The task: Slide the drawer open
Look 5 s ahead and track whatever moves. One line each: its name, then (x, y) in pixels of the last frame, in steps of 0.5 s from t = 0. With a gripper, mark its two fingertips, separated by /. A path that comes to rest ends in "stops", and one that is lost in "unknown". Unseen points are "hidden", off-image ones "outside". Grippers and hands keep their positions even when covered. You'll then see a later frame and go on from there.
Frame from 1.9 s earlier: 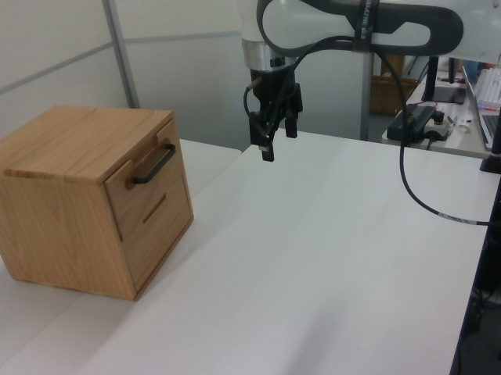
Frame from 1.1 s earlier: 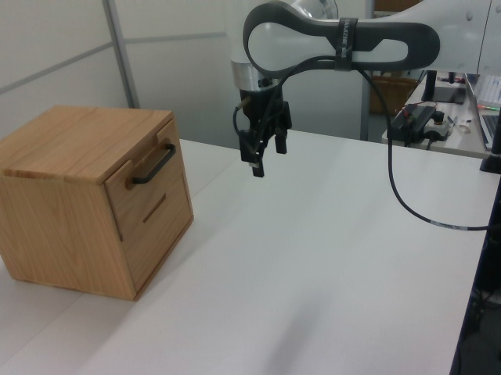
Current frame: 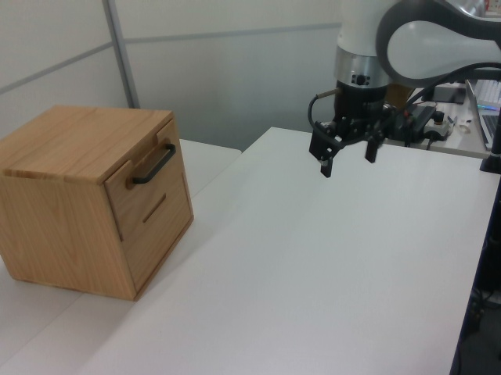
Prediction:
wooden drawer with black handle: (110, 174) (110, 174) (110, 174) (110, 174) (110, 174) (110, 174) (110, 174) (113, 175) (120, 176) (138, 178) (156, 179)
gripper: (367, 160)/(326, 174) (340, 158)/(295, 143) (270, 149)/(238, 119) (215, 144)/(187, 113) (186, 171)/(159, 144) (176, 176)/(157, 161) (167, 174)/(155, 165) (164, 174)/(157, 169) (165, 174)/(157, 169) (192, 177)/(184, 174) (211, 178)/(202, 175)

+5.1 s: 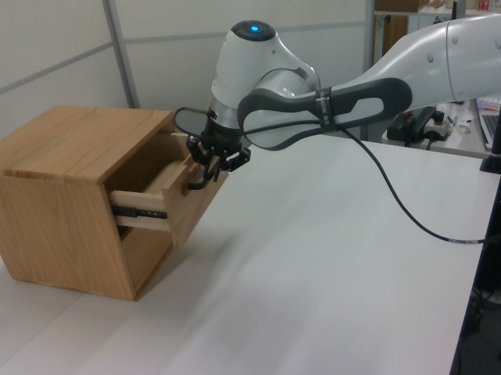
wooden drawer with black handle: (159, 180) (182, 182) (189, 183) stops
gripper: (215, 178)/(206, 175) (241, 180)/(232, 179) (268, 182)/(259, 183) (267, 165)/(256, 166) (281, 141)/(249, 151) (300, 133)/(278, 157) (296, 139)/(278, 164) (300, 143)/(281, 166) (300, 139)/(281, 161) (297, 142)/(279, 164) (291, 154)/(274, 177)

